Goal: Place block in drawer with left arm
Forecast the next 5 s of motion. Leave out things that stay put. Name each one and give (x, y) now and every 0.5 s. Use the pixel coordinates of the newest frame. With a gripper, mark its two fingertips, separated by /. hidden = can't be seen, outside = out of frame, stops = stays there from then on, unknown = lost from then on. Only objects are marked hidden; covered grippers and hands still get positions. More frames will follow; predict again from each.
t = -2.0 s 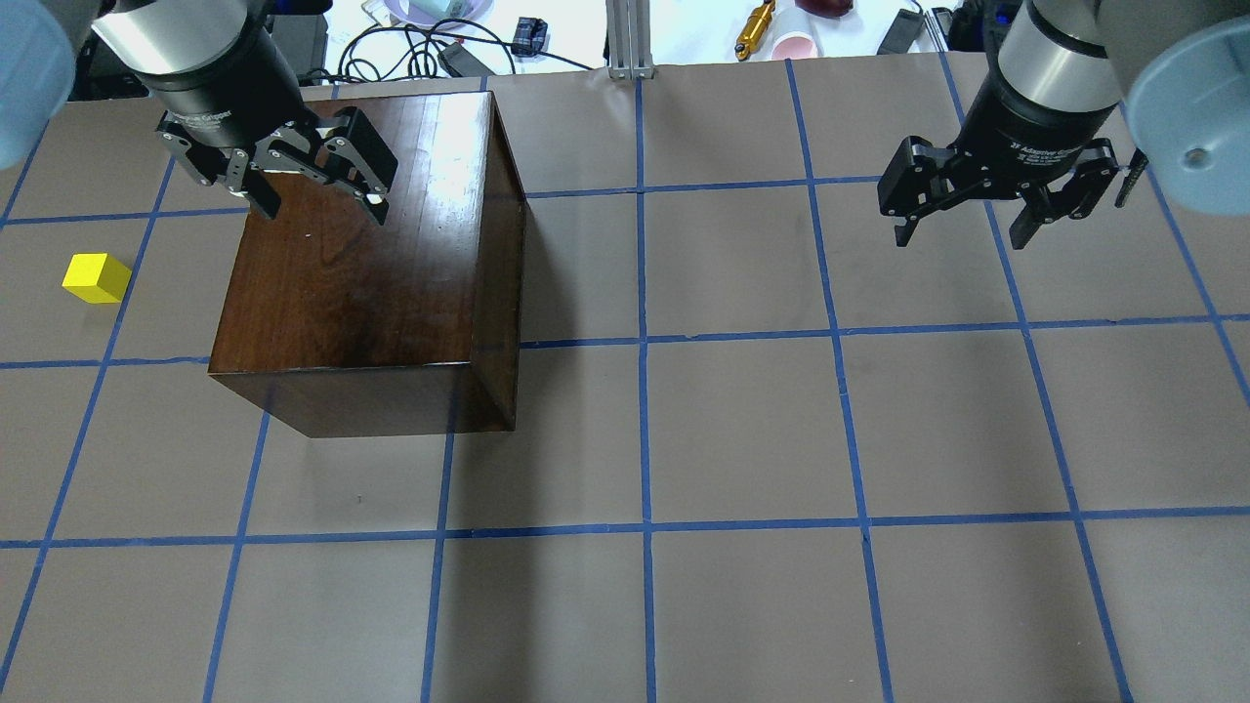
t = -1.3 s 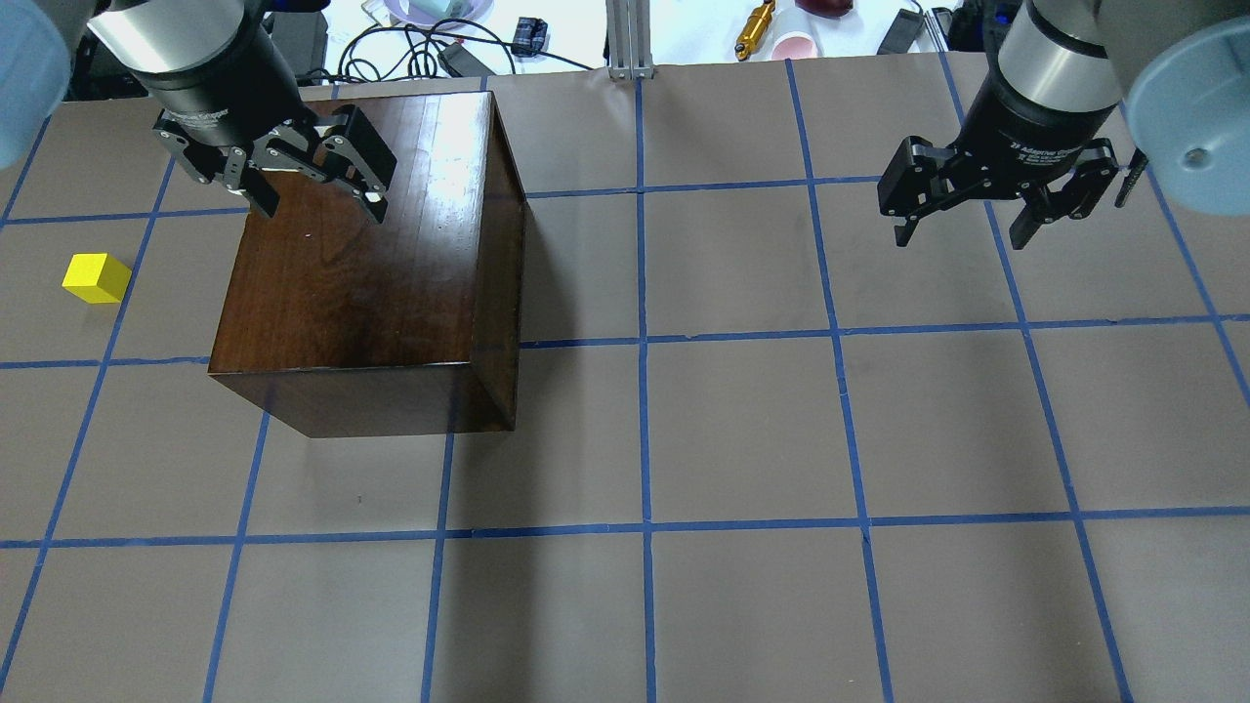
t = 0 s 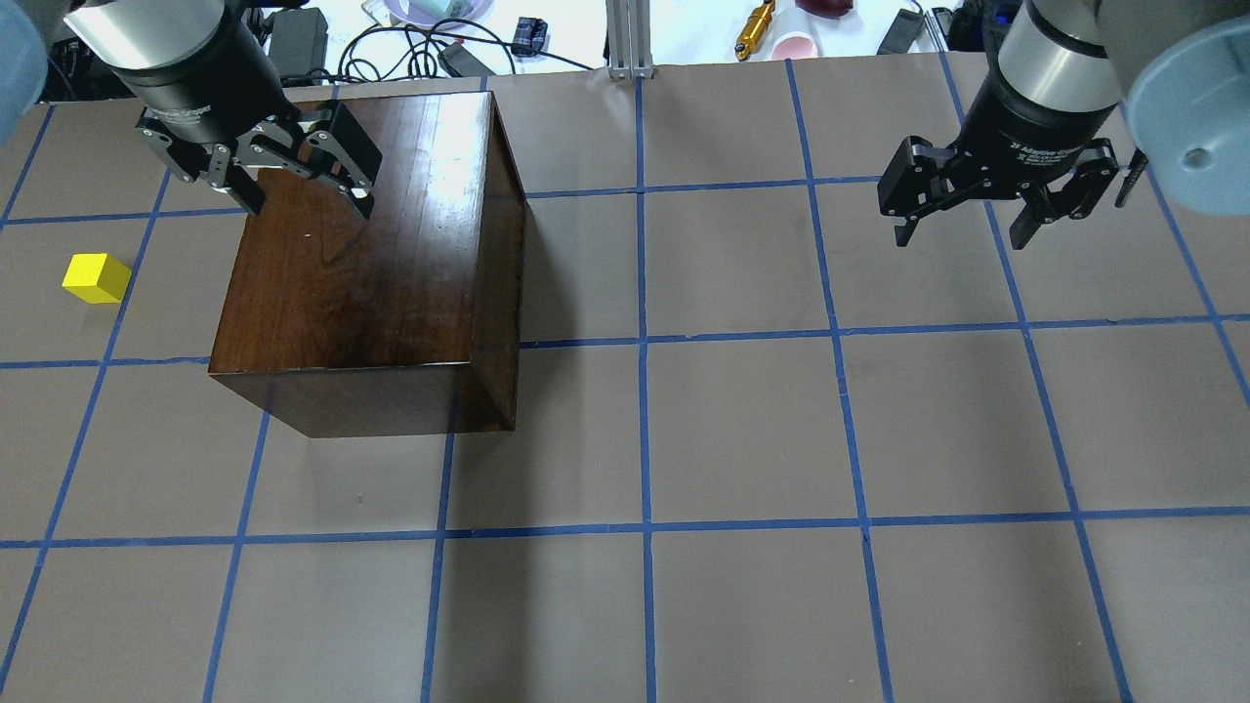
robot's left gripper: (262, 203)/(363, 206) (249, 200)/(350, 204) (165, 198)/(266, 201) (98, 178)/(193, 181) (79, 155)/(165, 163) (53, 177)/(130, 187) (74, 191)/(142, 197) (155, 208)/(209, 202) (202, 241)/(249, 227) (216, 260)/(263, 243) (219, 267)/(266, 250)

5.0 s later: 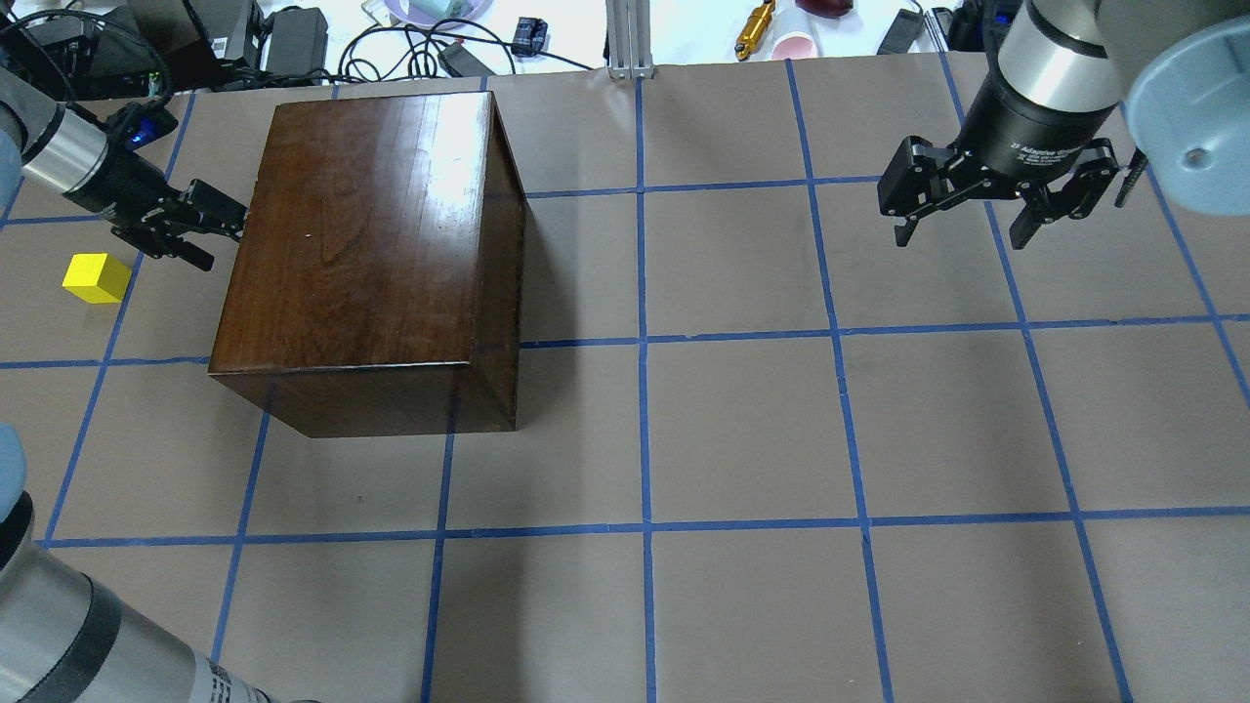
wooden drawer: hidden hidden (236, 255) (228, 259) (221, 260) (214, 263) (210, 264) stops
robot's left gripper: (219, 267)/(266, 250) (214, 266)/(262, 250) (190, 268)/(239, 251) (174, 272)/(223, 254) (158, 277)/(209, 260) (138, 280)/(192, 265) (125, 281)/(181, 269) (131, 283)/(186, 270) (143, 284)/(196, 269) (136, 280)/(191, 266) (126, 276)/(182, 264)

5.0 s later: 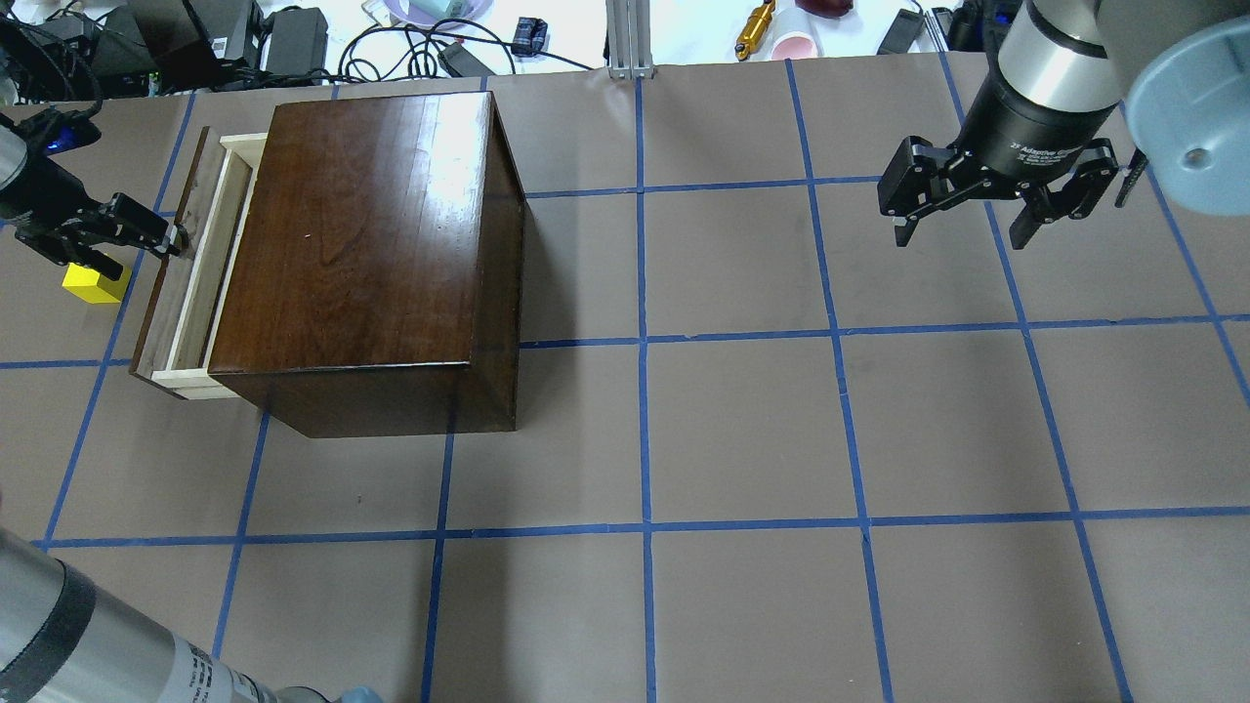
robot's left gripper: (126, 276)/(182, 264) (122, 277)/(178, 265) (115, 278)/(172, 266) (107, 280)/(165, 269) (99, 282)/(157, 271) (89, 282)/(149, 271) (86, 282)/(147, 272) (82, 279)/(142, 270) (79, 277)/(139, 268) (64, 279)/(125, 271) (47, 262)/(108, 257)

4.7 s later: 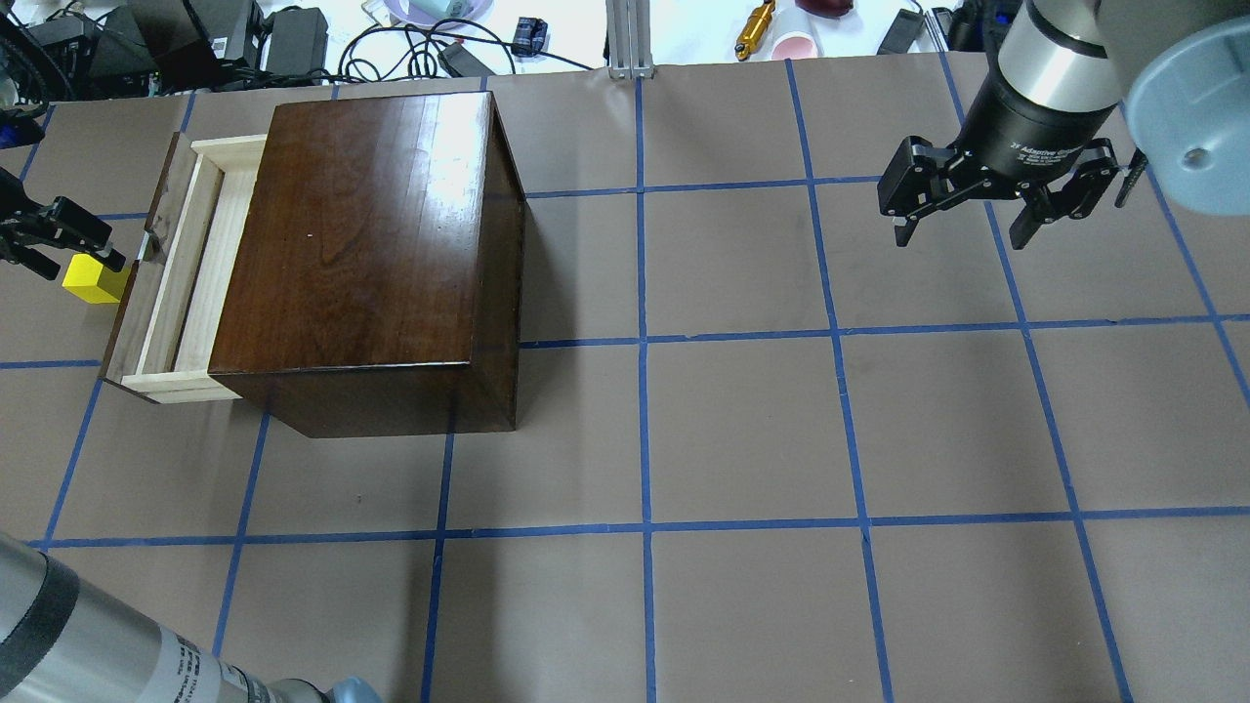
yellow block: (96, 277) (96, 277) (96, 277) (96, 277) (96, 277) (96, 277) (96, 277) (97, 276) (79, 262) (41, 238) (43, 227)
robot's left gripper: (60, 275)/(121, 267) (44, 253)/(104, 249) (41, 239)/(99, 239) (56, 243)/(111, 248) (62, 259)/(117, 265) (69, 266)/(125, 273) (72, 267)/(125, 275) (84, 272)/(117, 277) (62, 257)/(95, 262) (19, 230)/(55, 236) (20, 220)/(59, 225)

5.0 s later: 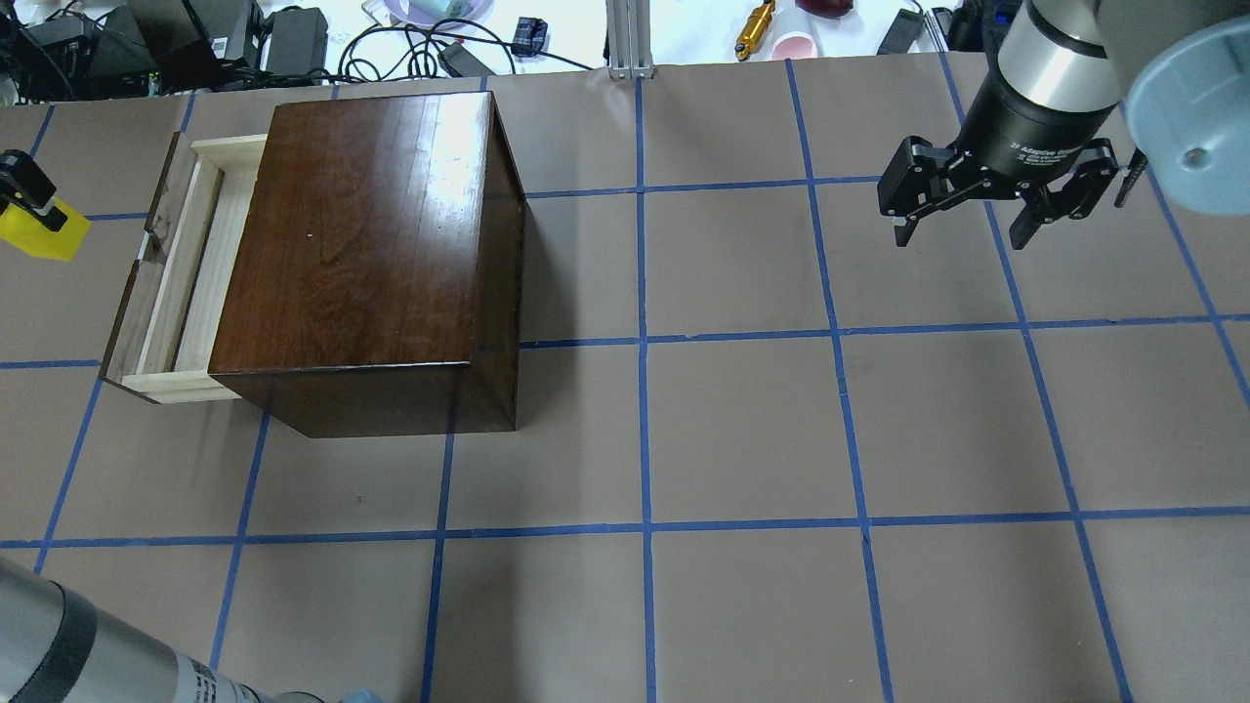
yellow block: (43, 227) (103, 232) (151, 242) (182, 252) (191, 260) (200, 268) stops
robot's left gripper: (20, 220)/(59, 225) (76, 224)/(118, 225) (142, 235)/(186, 233) (170, 254)/(213, 248) (185, 262)/(227, 257) (145, 241)/(221, 232) (117, 224)/(203, 217) (157, 207)/(253, 208) (279, 214)/(378, 222) (313, 220)/(414, 227) (254, 206)/(353, 210)

